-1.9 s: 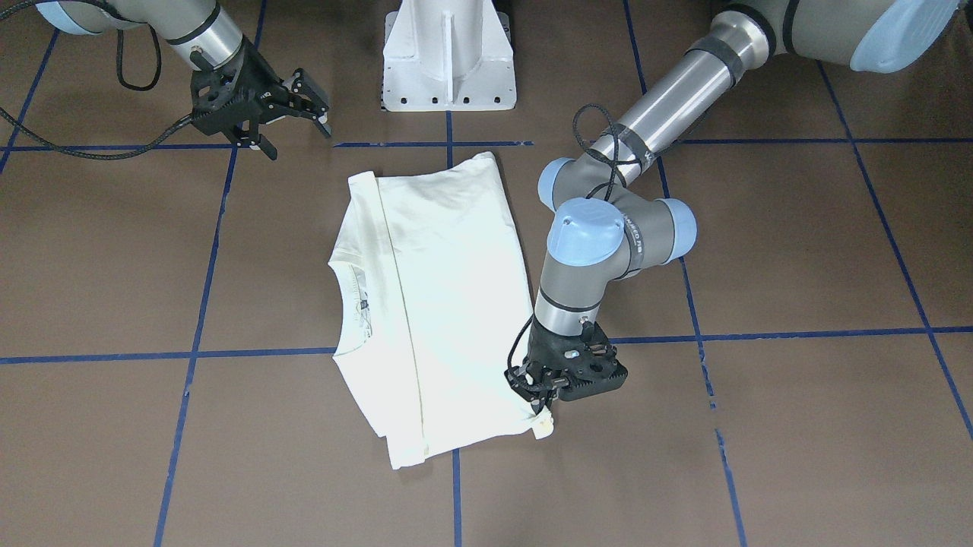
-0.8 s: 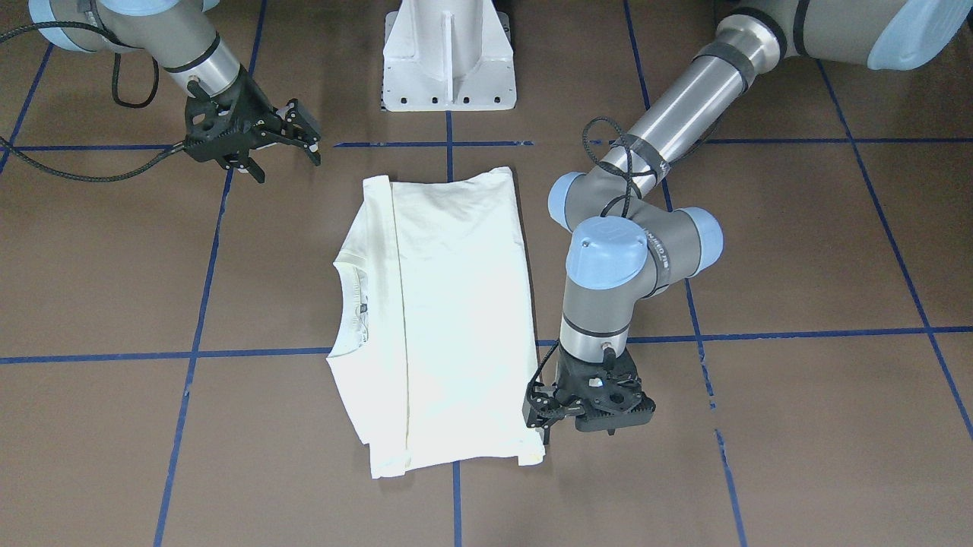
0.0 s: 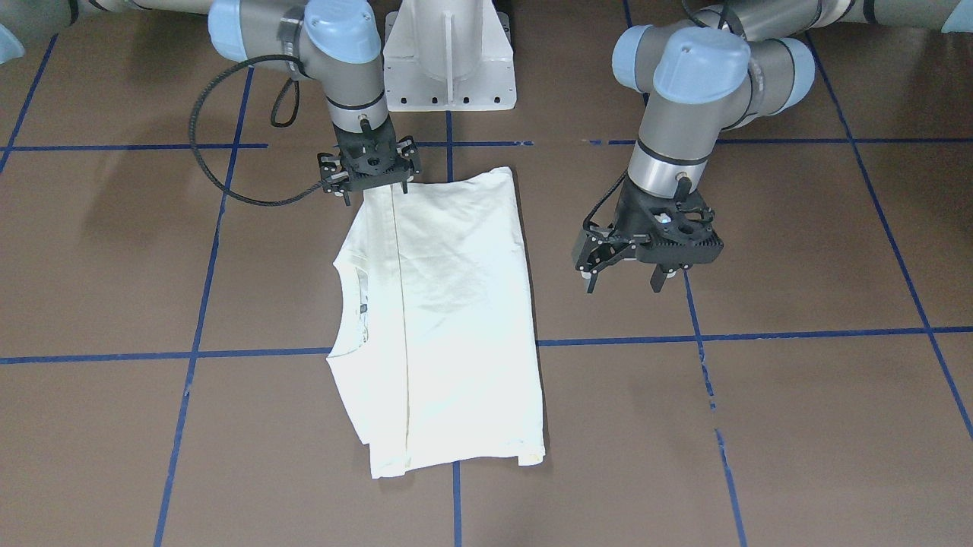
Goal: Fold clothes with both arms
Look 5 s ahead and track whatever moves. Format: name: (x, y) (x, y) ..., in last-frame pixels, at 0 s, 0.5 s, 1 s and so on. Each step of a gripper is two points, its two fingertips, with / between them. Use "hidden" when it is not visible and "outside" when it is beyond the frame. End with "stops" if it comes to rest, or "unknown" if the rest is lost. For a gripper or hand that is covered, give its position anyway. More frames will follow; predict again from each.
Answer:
robot's left gripper: (650, 292)/(588, 292) (643, 272)/(583, 271) (635, 268)/(576, 267) (633, 267)/(574, 265) (630, 265)/(571, 263) (624, 261)/(565, 260) (619, 259)/(561, 258) stops
robot's right gripper: (403, 191)/(351, 202) (411, 197)/(362, 207) (401, 195)/(353, 203) (396, 197)/(348, 204) (392, 198)/(344, 204) (381, 202)/(332, 208) (353, 212)/(302, 218) (327, 212)/(272, 220) (383, 231)/(328, 242) (395, 240)/(343, 251) (386, 235)/(336, 245)

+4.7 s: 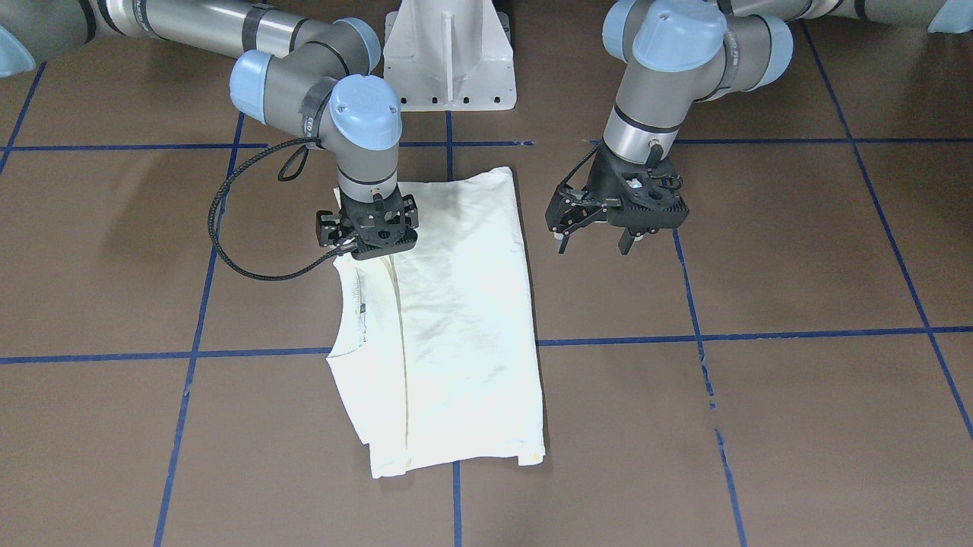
robot's left gripper: (618, 254)/(559, 253) (615, 253)/(557, 252) (612, 253)/(554, 250) (610, 251)/(551, 248) (594, 237)/(538, 236) (528, 182)/(482, 189) (515, 172)/(475, 180) (515, 179)/(481, 188) (514, 184)/(486, 192) (511, 186)/(490, 191) (499, 185)/(498, 186)
robot's right gripper: (392, 237)/(341, 248) (382, 236)/(331, 246) (359, 252)/(306, 259) (308, 267)/(251, 273) (335, 256)/(274, 267) (352, 225)/(291, 238) stops

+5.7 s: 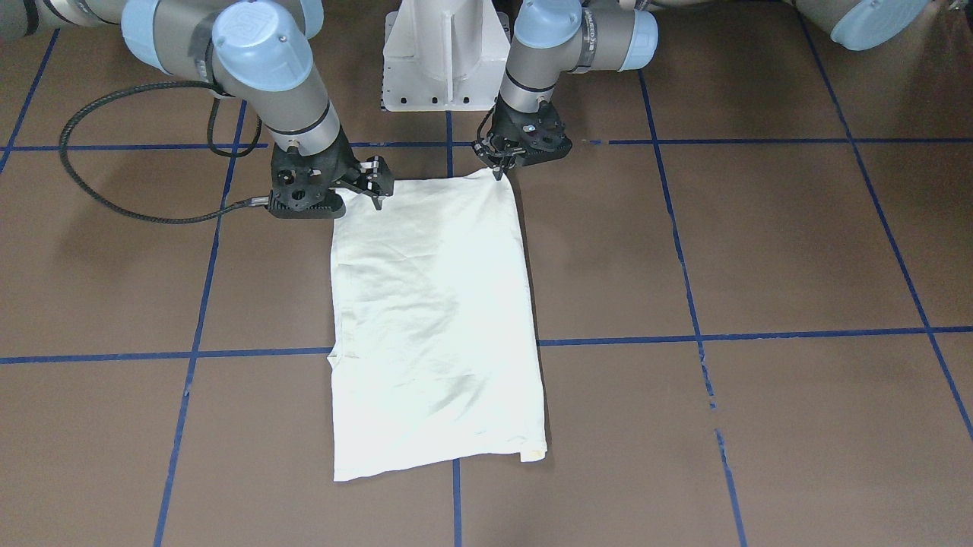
white T-shirt: (435, 322) (435, 322) (435, 322) (435, 322) (435, 322) (436, 312) (438, 300) (442, 287) (447, 270) (452, 252) (454, 271)
robot's left gripper: (498, 178)/(497, 178) (497, 177)/(497, 178) (497, 178)/(497, 178) (497, 178)/(496, 178) (498, 178)/(497, 178) (497, 178)/(497, 178) (496, 170)/(495, 170) (507, 116)/(506, 116) (500, 90)/(499, 90) (518, 143)/(517, 143) (533, 230)/(532, 230)
robot's right gripper: (396, 201)/(343, 193) (394, 201)/(351, 183) (389, 204)/(348, 183) (386, 206)/(348, 186) (379, 203)/(359, 193) (375, 198)/(373, 197) (382, 187)/(380, 186) (400, 136)/(398, 136) (408, 114)/(406, 114) (394, 165)/(392, 165) (403, 257)/(401, 257)

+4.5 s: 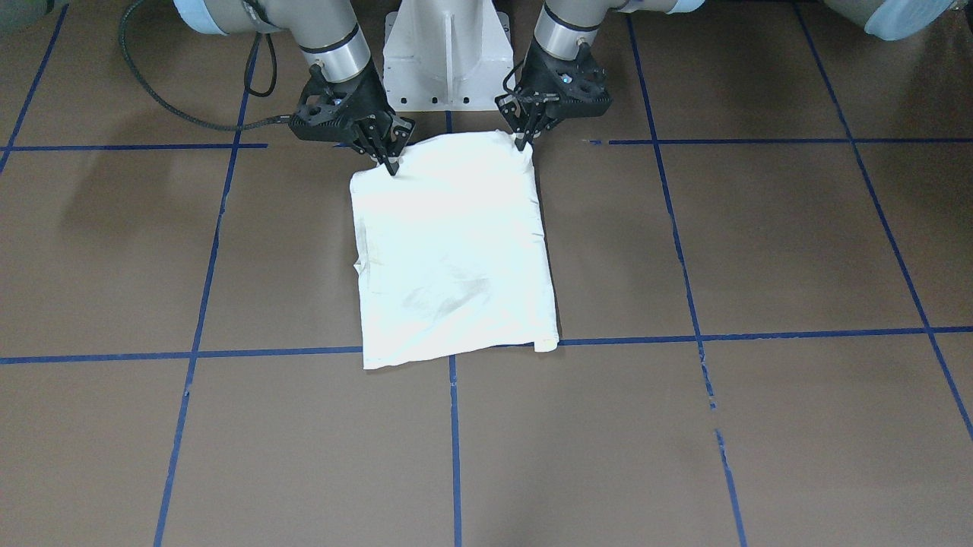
white T-shirt: (453, 251) (454, 273) (454, 295) (455, 311) stops
robot's left gripper: (520, 152)/(519, 152) (535, 237)/(534, 237) (538, 302)/(536, 302) (580, 347)/(542, 357) (612, 340)/(558, 351) (623, 326)/(570, 336) (630, 323)/(578, 333) (627, 320)/(575, 329) (635, 304)/(585, 311) (583, 254)/(536, 256) (521, 220)/(475, 219)
robot's right gripper: (394, 172)/(392, 172) (405, 268)/(403, 268) (411, 331)/(408, 330) (400, 356)/(365, 350) (436, 324)/(380, 319) (440, 316)/(385, 316) (420, 359)/(363, 362) (381, 399)/(320, 403) (344, 426)/(276, 435) (263, 443)/(188, 458) (202, 442)/(125, 460)

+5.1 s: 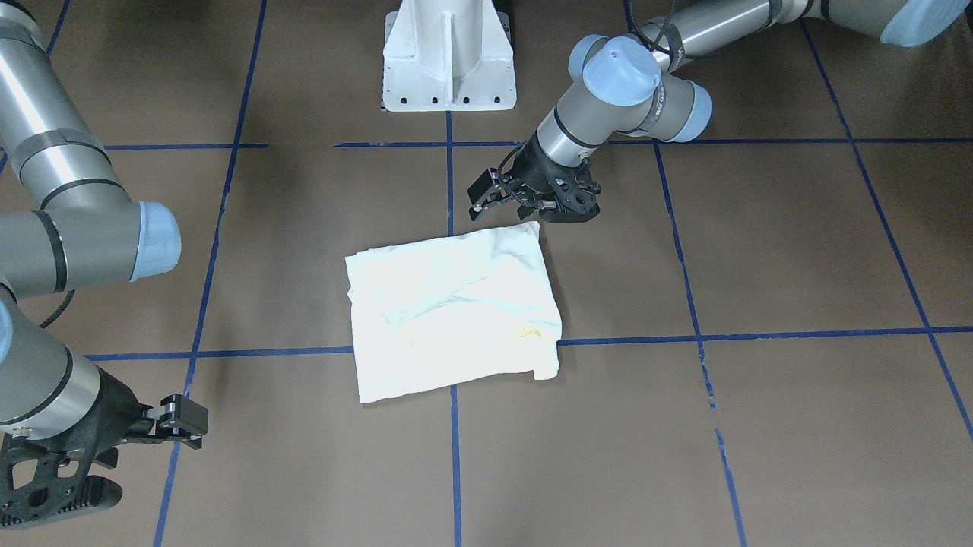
robot's left gripper: (517, 219)/(472, 219) (520, 237)/(477, 237) (526, 247)/(484, 249) (535, 243)/(492, 243) (634, 252)/(586, 247) (832, 262)/(769, 255) outside/(929, 221) outside/(938, 211) outside outside outside
robot's right gripper: (199, 441)/(122, 459) (198, 438)/(120, 457) (199, 437)/(120, 455) (182, 423)/(105, 441) (58, 391)/outside outside outside outside outside outside outside

